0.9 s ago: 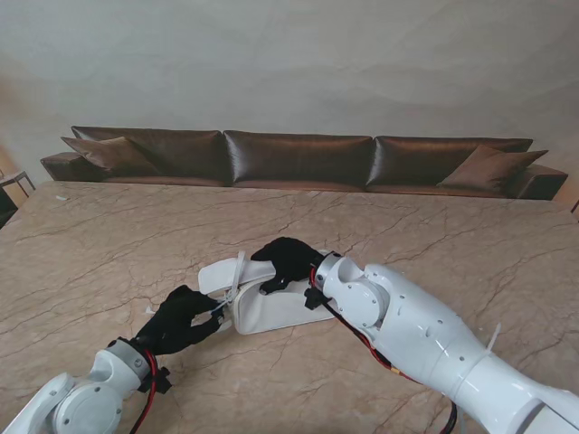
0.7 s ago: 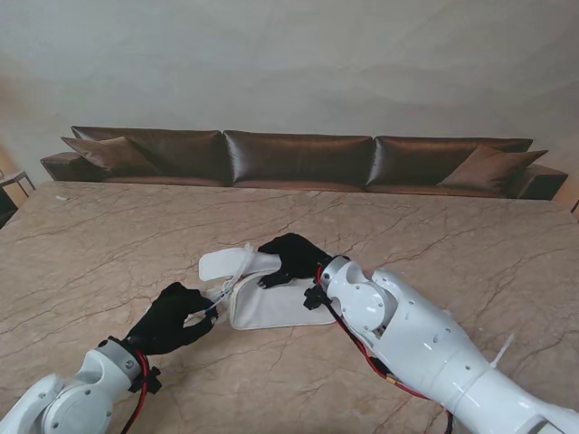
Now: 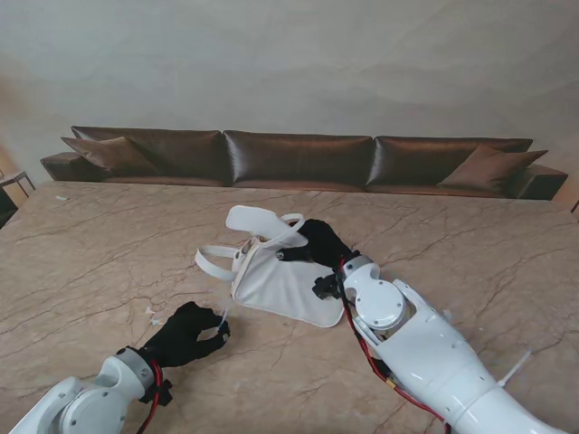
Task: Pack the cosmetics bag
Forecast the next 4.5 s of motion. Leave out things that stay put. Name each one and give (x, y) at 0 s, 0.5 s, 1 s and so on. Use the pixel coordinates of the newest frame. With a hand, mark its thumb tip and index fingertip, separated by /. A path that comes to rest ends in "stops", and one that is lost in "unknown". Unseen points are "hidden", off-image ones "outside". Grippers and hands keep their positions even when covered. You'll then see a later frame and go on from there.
white cosmetics bag: (281, 270) (282, 266) (289, 265) (297, 266) (299, 268) (290, 277) (292, 281) stops
thin white plastic tie: (223, 318) (242, 318) (230, 307) hidden hidden hidden hidden hidden hidden hidden
left hand: (226, 336)/(225, 324) (250, 334)/(250, 321) (241, 321)/(240, 302) (230, 309)/(223, 272) (209, 303)/(199, 268) (204, 298)/(194, 265) (206, 294)/(197, 262) (210, 286)/(203, 255) (218, 273)/(212, 243) (227, 263)/(223, 232)
right hand: (278, 255)/(289, 226) (279, 250)/(291, 222) (286, 250)/(299, 222) (292, 253)/(303, 222) (289, 257)/(293, 225) (280, 270)/(274, 238) (285, 276)/(276, 235) (316, 274)/(307, 227) (364, 284)/(361, 243) (376, 300)/(374, 258)

